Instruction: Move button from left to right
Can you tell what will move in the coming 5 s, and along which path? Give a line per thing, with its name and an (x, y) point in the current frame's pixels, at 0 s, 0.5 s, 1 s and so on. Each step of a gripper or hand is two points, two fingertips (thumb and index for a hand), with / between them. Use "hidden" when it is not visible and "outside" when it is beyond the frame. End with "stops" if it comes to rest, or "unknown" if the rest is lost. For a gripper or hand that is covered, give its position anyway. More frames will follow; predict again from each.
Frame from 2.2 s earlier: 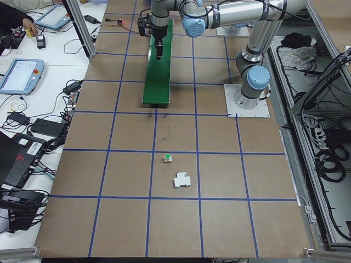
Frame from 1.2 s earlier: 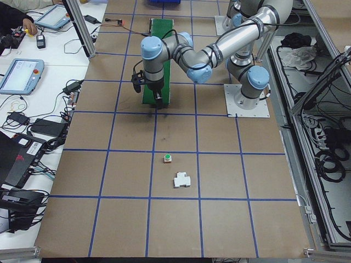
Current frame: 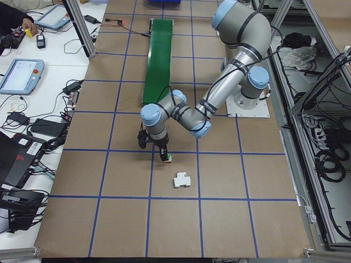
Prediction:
green push button: (168, 158) (168, 158) (168, 158) (168, 158) (168, 158) (165, 149) (161, 137) (157, 125) (152, 105) (149, 90) (152, 91)
robot's left gripper: (166, 159)/(165, 144) (167, 163)/(166, 148) (166, 166)/(166, 152) (165, 166)/(165, 152) (166, 163)/(166, 156) (166, 159)/(166, 159) (166, 154)/(166, 154) (158, 132)/(158, 132) (146, 100)/(146, 100) (147, 89)/(147, 89) (151, 92)/(151, 92)

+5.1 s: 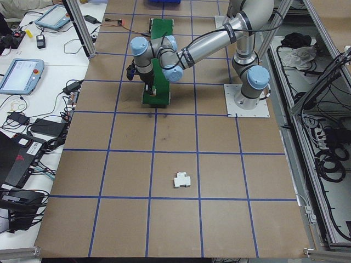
green push button: (152, 91) (155, 93) (156, 89) (156, 82) (157, 75) (157, 68) (158, 61) (158, 55) (159, 49) (159, 43) (160, 38)
robot's left gripper: (152, 92)/(152, 92) (153, 98)/(154, 88) (153, 96)/(153, 84) (160, 71)/(159, 60) (155, 64)/(153, 52) (149, 63)/(147, 51) (148, 63)/(146, 51) (148, 61)/(146, 49) (147, 61)/(145, 49) (147, 64)/(144, 52) (148, 65)/(144, 53)
robot's right gripper: outside outside outside outside outside outside (154, 9)/(153, 4) (152, 26)/(152, 21) (153, 34)/(154, 31) (155, 40)/(156, 36) (160, 42)/(160, 39)

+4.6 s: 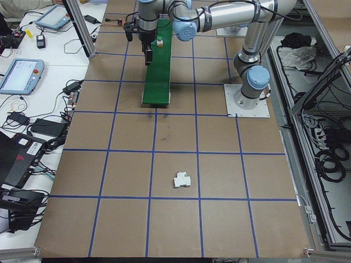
robot's right gripper: (155, 40)/(157, 36) (161, 41)/(161, 40) (162, 38)/(162, 38) (157, 28)/(157, 28) (152, 4)/(152, 4) outside outside outside outside outside outside

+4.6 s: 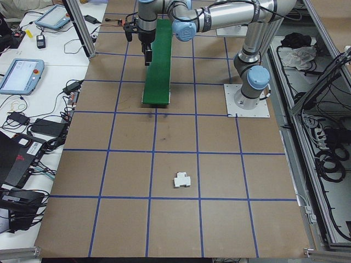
human hand: outside outside outside outside outside outside outside (28, 23)/(32, 23) (28, 26)/(32, 28) (27, 30)/(33, 33) (28, 30)/(33, 34)
robot's left gripper: (147, 65)/(144, 52) (147, 65)/(144, 52) (147, 65)/(144, 52) (147, 64)/(144, 52) (147, 65)/(144, 52) (147, 65)/(144, 52) (147, 63)/(144, 51) (148, 57)/(147, 45) stops

